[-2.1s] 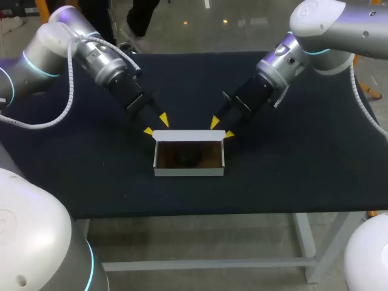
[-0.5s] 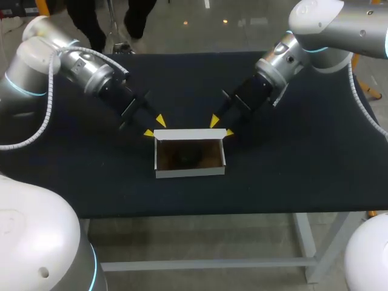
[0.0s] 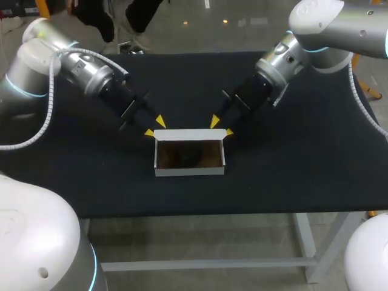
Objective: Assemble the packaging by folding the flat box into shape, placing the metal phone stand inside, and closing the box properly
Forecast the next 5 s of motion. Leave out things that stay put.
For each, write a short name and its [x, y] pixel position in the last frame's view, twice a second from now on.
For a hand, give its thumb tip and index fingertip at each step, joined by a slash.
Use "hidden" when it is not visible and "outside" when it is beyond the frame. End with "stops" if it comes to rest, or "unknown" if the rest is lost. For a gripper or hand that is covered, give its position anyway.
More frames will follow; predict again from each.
human hand: [76, 5]/[70, 13] [79, 8]/[72, 14] [96, 2]/[89, 10] stops
robot's left gripper: [158, 130] [158, 133] [159, 138] [158, 141] [157, 143] [157, 143] [154, 143] [148, 140] [146, 116] [155, 115] [158, 125]
robot's right gripper: [220, 131] [219, 133] [219, 138] [219, 140] [219, 142] stops

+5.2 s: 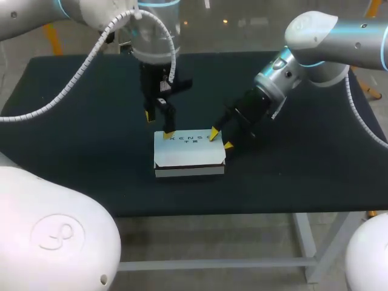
robot's left gripper: [159, 125] [167, 135] [165, 138] [166, 139] [168, 143] [173, 148] [173, 150] [174, 151] [176, 148] [176, 149] [178, 151]

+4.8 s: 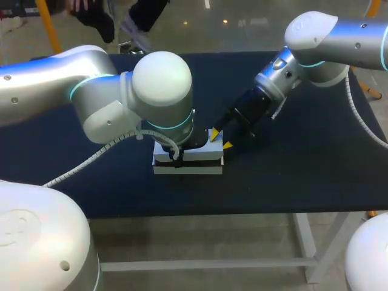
robot's left gripper: [177, 151] [177, 153] [178, 154] [179, 156] [178, 156] [178, 157] [178, 157] [175, 157] [159, 151] [160, 153] [161, 157]
robot's right gripper: [219, 144] [220, 144] [224, 143] [227, 141] [224, 150] [223, 155] stops

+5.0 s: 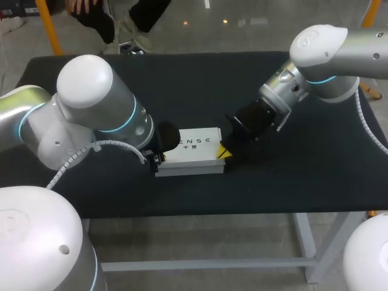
robot's left gripper: [161, 157] [161, 160] [164, 158] [164, 160] [167, 155] [169, 157] [171, 158] [178, 170] [182, 177] [186, 176] [181, 184]
robot's right gripper: [222, 156] [221, 160] [220, 154] [220, 158] [227, 135] [251, 116] [256, 115] [279, 107] [284, 107] [290, 102] [295, 97]

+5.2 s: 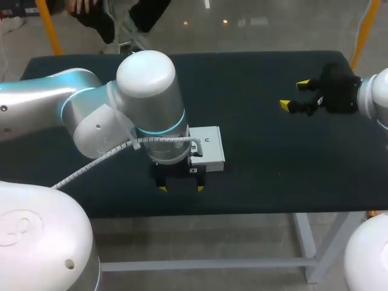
white cardboard box: [188, 151] [188, 151] [186, 143] [184, 135] [180, 119] [177, 103] [172, 88] [171, 77] [170, 73] stops
robot's left gripper: [181, 185] [189, 179] [187, 168] [184, 153] [180, 136] [176, 118] [171, 102] [168, 89] [169, 87] [158, 95] [146, 109]

